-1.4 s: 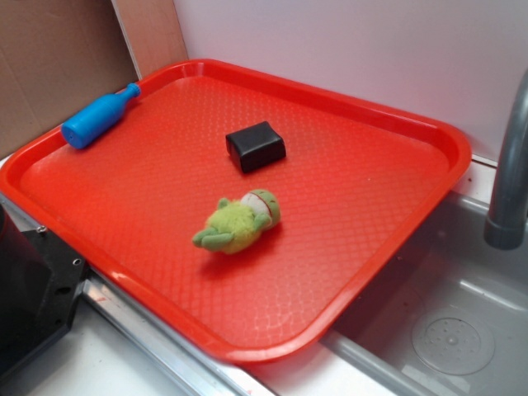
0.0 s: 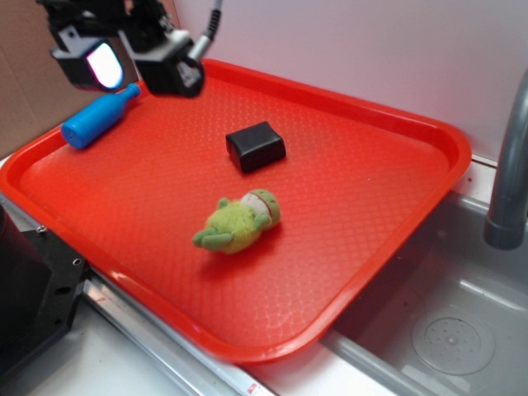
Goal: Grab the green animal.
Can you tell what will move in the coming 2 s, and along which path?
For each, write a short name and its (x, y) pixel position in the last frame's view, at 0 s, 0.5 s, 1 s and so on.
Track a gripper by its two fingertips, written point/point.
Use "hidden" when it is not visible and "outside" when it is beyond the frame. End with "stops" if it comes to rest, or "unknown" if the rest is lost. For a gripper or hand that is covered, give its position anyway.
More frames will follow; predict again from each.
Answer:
green plush animal: (238, 223) (238, 223) (238, 223) (247, 224) (230, 193)
robot's right gripper: (117, 83)/(180, 83) (186, 144)/(248, 150) (211, 207)/(270, 227) (230, 227)/(275, 244) (227, 212)/(263, 226)

